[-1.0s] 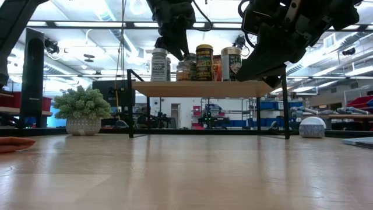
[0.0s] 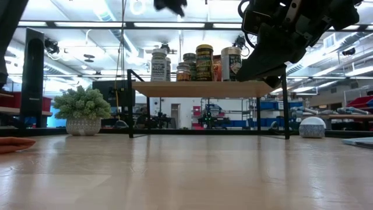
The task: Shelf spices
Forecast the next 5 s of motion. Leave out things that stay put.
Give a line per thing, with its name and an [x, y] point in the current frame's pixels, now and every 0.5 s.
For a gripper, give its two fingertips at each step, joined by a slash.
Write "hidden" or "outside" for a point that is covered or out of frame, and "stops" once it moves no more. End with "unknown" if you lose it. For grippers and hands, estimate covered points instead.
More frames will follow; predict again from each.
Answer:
robot's left gripper: [184, 19]/[187, 9] [185, 16]/[182, 2] [129, 37]/[125, 26] [106, 42]/[98, 30] [97, 46]/[89, 35] [98, 55]/[90, 45] stops
robot's right gripper: [237, 79]/[237, 80] [240, 78]/[240, 79] [237, 76]/[237, 76] [237, 75]/[237, 76] [237, 75]/[237, 76] [231, 75]/[231, 76] [253, 67]/[252, 67] [282, 60]/[282, 60] [289, 70]/[288, 71] [290, 67]/[290, 67] [290, 67]/[290, 68]

